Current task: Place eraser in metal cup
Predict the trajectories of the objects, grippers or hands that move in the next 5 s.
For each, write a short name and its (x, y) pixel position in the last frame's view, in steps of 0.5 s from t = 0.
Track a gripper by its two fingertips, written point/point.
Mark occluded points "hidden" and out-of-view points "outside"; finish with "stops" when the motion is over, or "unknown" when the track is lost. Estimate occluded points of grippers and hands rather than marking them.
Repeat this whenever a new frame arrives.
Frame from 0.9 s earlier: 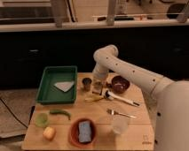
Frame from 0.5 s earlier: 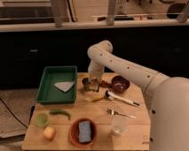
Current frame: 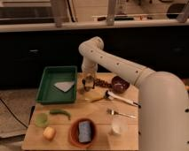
whiteboard eraser: (89, 81) (86, 78) (86, 78) (86, 78) (87, 78) (87, 79) (87, 79) stops
robot's right gripper: (89, 81)/(88, 80) (86, 78)/(84, 78) (86, 78)/(84, 78) (87, 78)/(85, 78) (90, 80)/(82, 79) (96, 80)/(79, 79) (97, 80)/(79, 78) (97, 78)/(79, 76) stops

